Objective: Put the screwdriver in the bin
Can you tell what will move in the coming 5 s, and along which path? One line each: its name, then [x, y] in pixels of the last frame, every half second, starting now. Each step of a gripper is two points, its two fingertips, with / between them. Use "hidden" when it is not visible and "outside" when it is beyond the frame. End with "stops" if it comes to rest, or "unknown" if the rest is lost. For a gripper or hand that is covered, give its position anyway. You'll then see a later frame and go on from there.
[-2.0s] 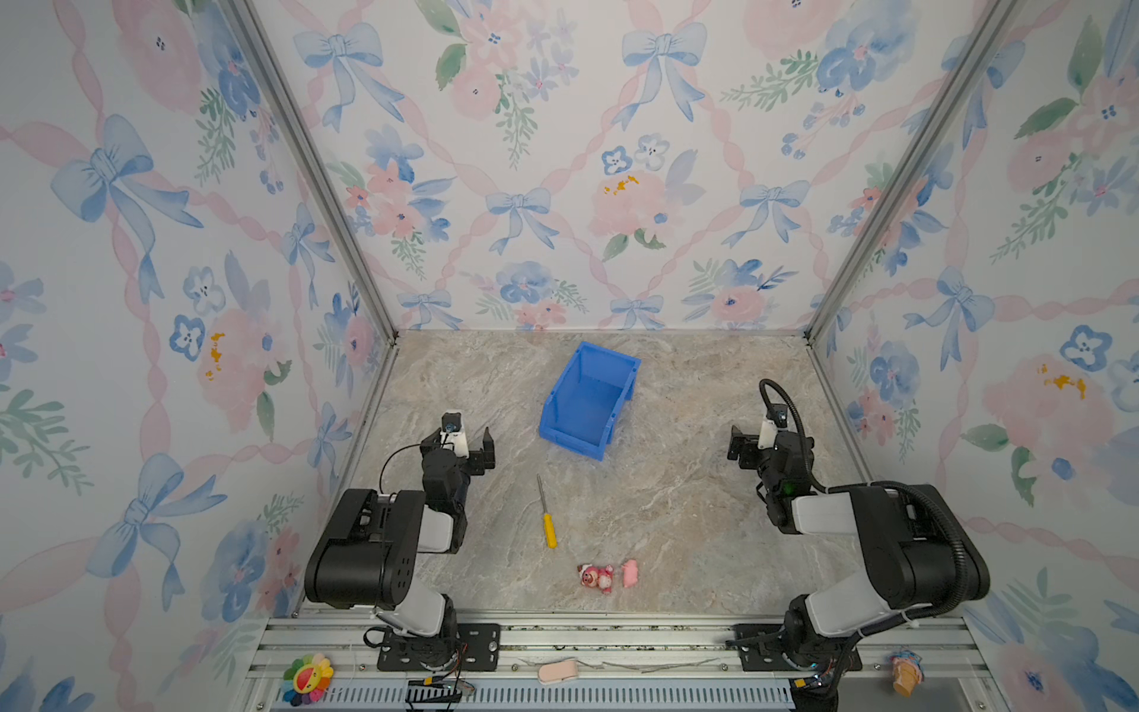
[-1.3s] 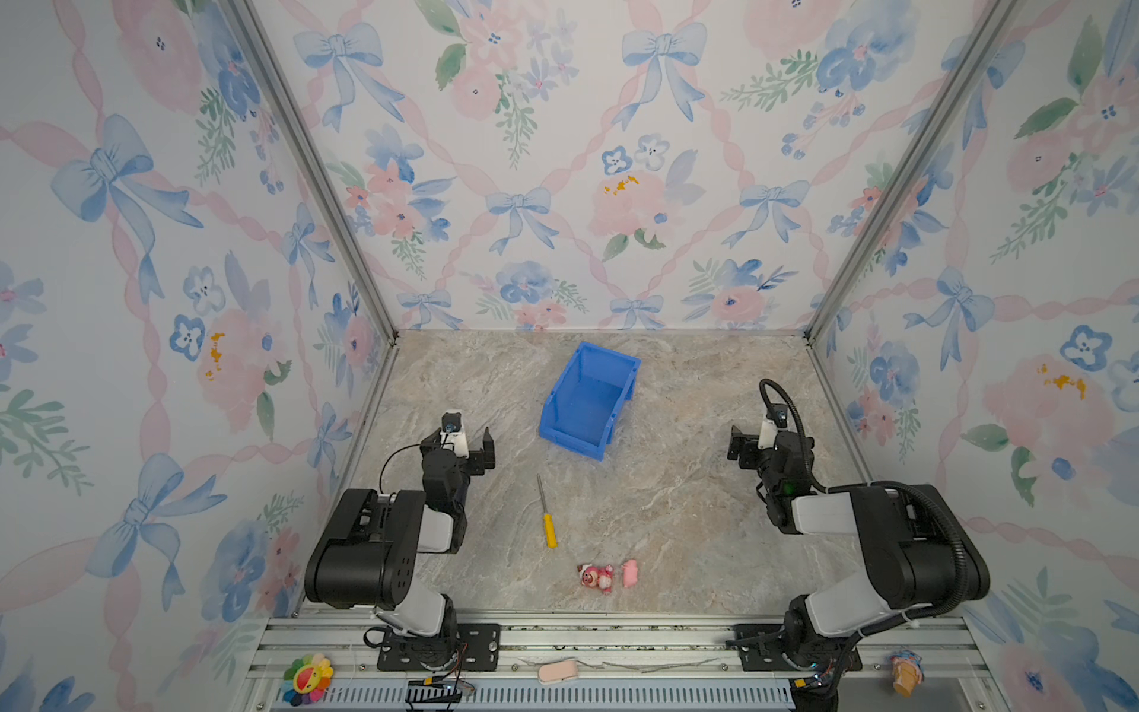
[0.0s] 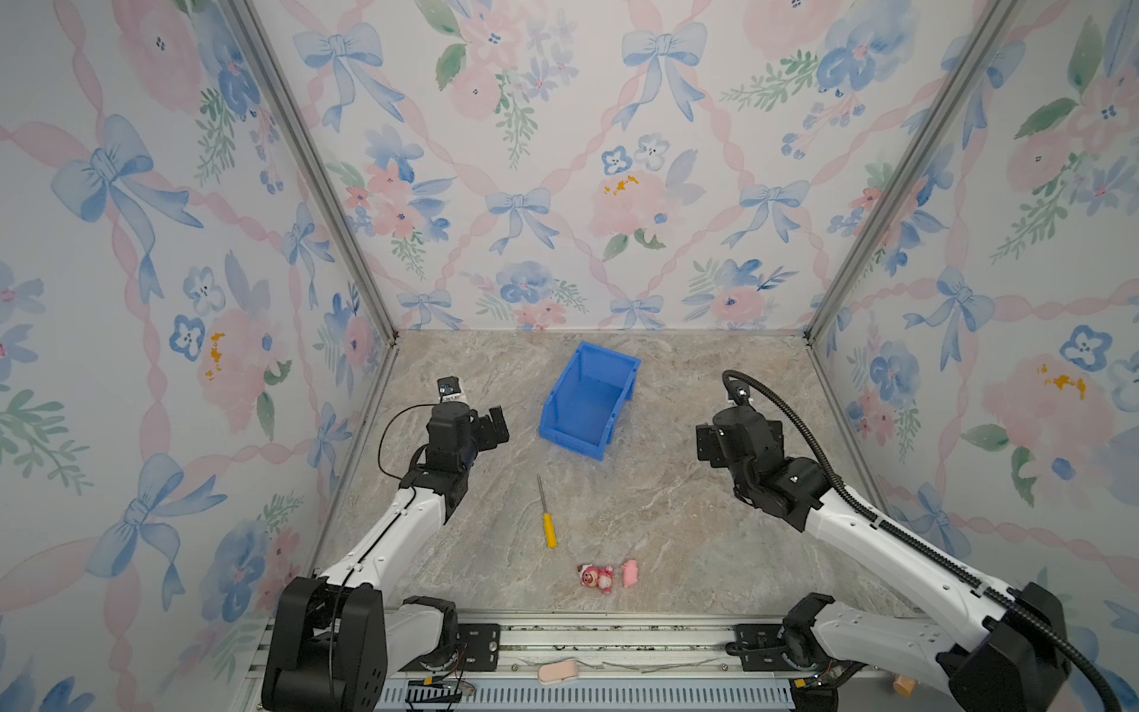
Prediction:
yellow-handled screwdriver: [546, 514] [546, 514] [546, 514] [546, 514] hidden hidden hidden hidden hidden hidden [587, 412]
left gripper: [472, 411]/[500, 409] [513, 456]/[539, 454] [525, 488]/[552, 488] [532, 513]/[559, 513] [538, 527]/[562, 528] [544, 532]/[561, 533] [548, 516]/[560, 517] [562, 456]/[574, 457] [577, 414]/[590, 416] [580, 421]/[593, 423] [581, 425]/[595, 427]
right gripper: [699, 429]/[728, 429] [680, 450]/[708, 450] [671, 450]/[699, 449] [671, 447]/[699, 446] [674, 445]/[702, 444] [684, 442]/[712, 440] [688, 439]/[716, 437] [692, 436]/[720, 434] [696, 429]/[725, 429] stops

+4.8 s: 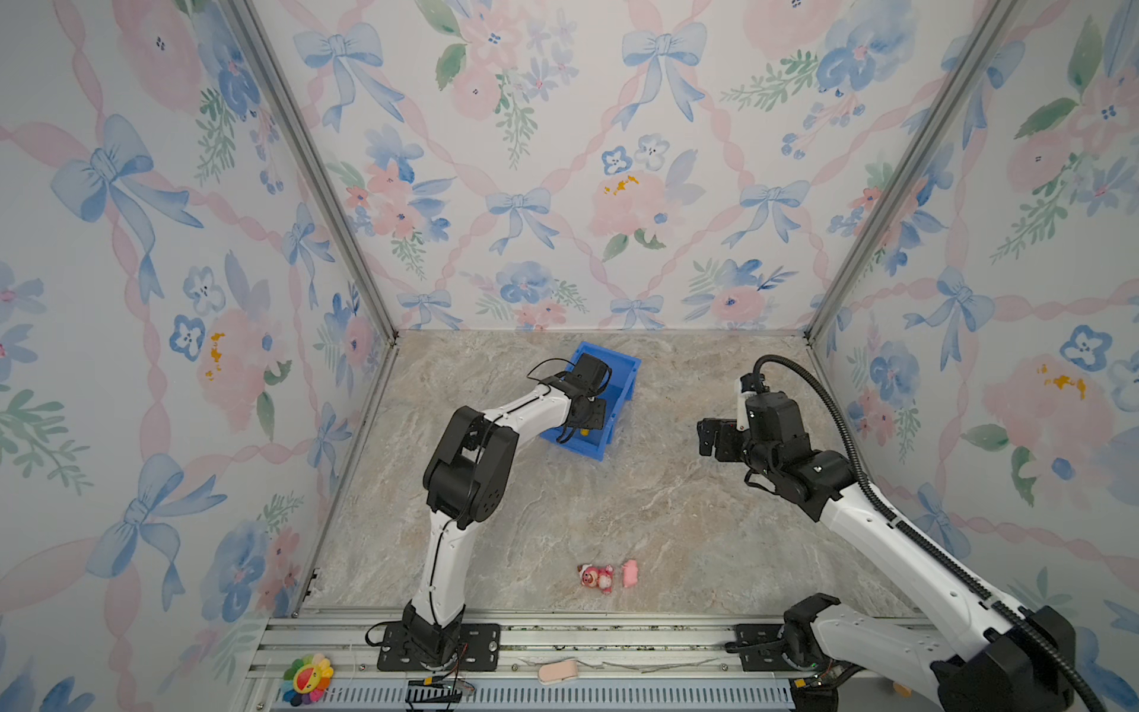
left gripper: [582, 425]/[594, 427] [578, 425]/[598, 427] [571, 417]/[598, 418] [516, 451]/[543, 451] [485, 452]/[514, 452] [472, 440]/[502, 442] [458, 426]/[489, 425] stops
right gripper: [699, 425]/[728, 425] [708, 420]/[737, 420] [740, 415]/[767, 418] [764, 446]/[791, 451] [765, 455]/[793, 459] [766, 460]/[795, 464] [759, 442]/[787, 446] [747, 430]/[776, 433] [738, 423]/[766, 426] stops

